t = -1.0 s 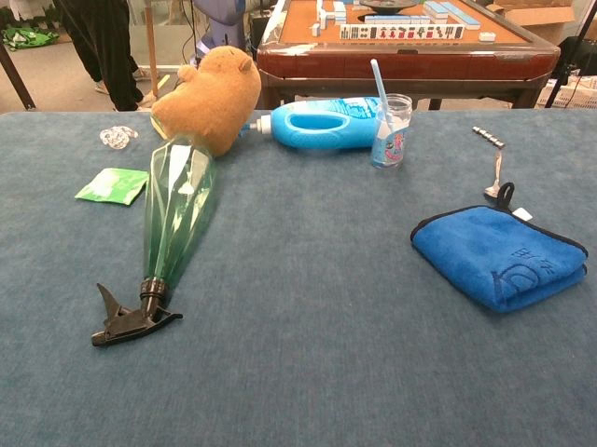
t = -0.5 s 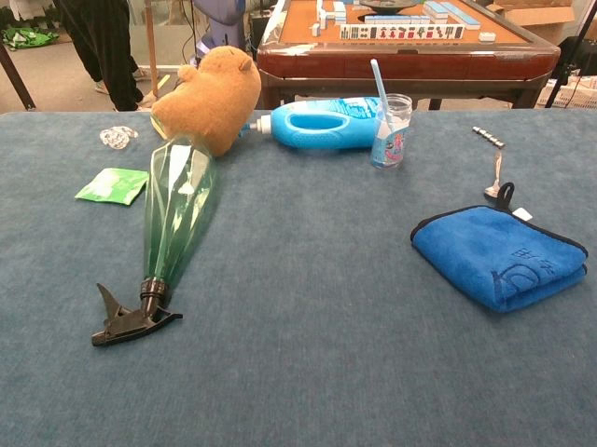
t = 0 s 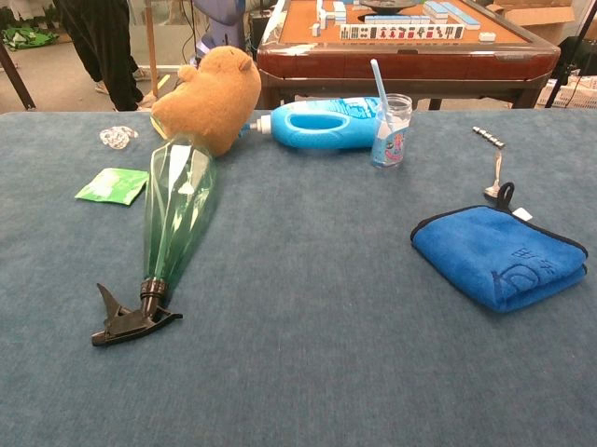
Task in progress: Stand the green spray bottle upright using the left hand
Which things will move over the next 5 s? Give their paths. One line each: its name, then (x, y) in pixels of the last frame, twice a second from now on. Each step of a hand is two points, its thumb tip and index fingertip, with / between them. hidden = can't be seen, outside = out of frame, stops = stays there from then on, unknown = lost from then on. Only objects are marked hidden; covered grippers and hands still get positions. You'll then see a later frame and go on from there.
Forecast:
green spray bottle: (168, 233) (168, 233) (168, 233) (168, 233) (163, 234) (132, 237) (93, 236) (87, 235) stops
left robot hand: outside (0, 154)/(35, 91) (110, 160)/(157, 106) (182, 172)/(221, 129) (206, 171)/(221, 148) (179, 164)/(176, 155) (107, 164)/(106, 146) (46, 181)/(89, 132) (49, 222)/(130, 165) (58, 260)/(132, 215) (66, 256)/(123, 226)

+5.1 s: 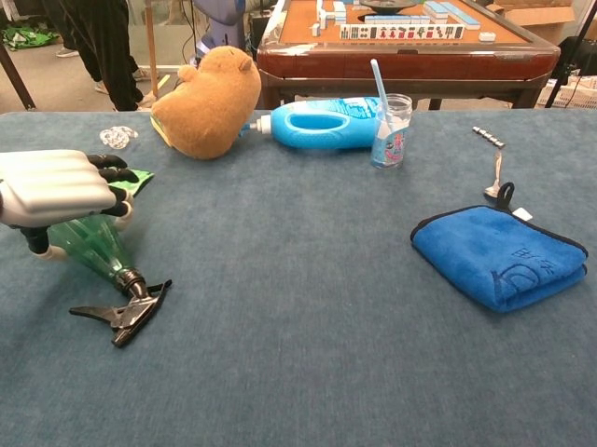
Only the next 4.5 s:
green spray bottle: (84, 235) (93, 226) (130, 164) (160, 128) (178, 121) (173, 125) (162, 128) (163, 127) stops
left robot hand: (67, 255)/(121, 228) (81, 251)/(127, 216) (131, 184)/(154, 133) (165, 141)/(171, 87) (183, 127)/(180, 81) (178, 133)/(177, 79) (161, 138)/(166, 73) (119, 144)/(125, 71) (48, 146)/(58, 67) outside

